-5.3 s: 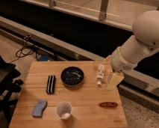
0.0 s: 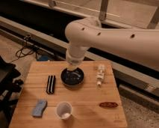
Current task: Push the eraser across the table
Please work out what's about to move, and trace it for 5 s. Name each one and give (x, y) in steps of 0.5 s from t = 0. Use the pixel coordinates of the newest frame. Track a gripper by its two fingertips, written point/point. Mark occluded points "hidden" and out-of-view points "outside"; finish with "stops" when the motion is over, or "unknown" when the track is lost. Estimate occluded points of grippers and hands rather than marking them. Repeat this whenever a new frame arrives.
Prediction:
robot's right gripper: (70, 70)/(70, 69) (60, 74)/(60, 73) (57, 77)/(56, 76) (54, 78)/(54, 76) (57, 82)/(57, 81) (60, 83)/(61, 82) (57, 80)/(57, 79) (55, 77)/(56, 76) (51, 74)/(52, 74) (53, 76)/(54, 75) (54, 79)/(55, 78)

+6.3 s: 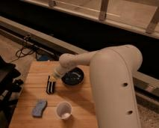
robot's right gripper: (50, 81)/(51, 80) (51, 82)/(52, 81) (53, 84)/(53, 83) (54, 86)/(55, 84) (54, 87)/(56, 80) (52, 84)/(53, 83) (51, 83)/(51, 82) (49, 82)/(50, 81) (46, 80)/(47, 80) (46, 78)/(46, 77) (48, 78)/(49, 77)

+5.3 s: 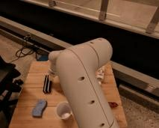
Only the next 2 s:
black and white striped eraser: (47, 84) (47, 84) (47, 84) (42, 84) (37, 84)
robot's right gripper: (51, 80)/(51, 79) (52, 82)/(53, 81) (52, 84)/(53, 83) (45, 87)/(47, 82) (41, 87)/(42, 82)

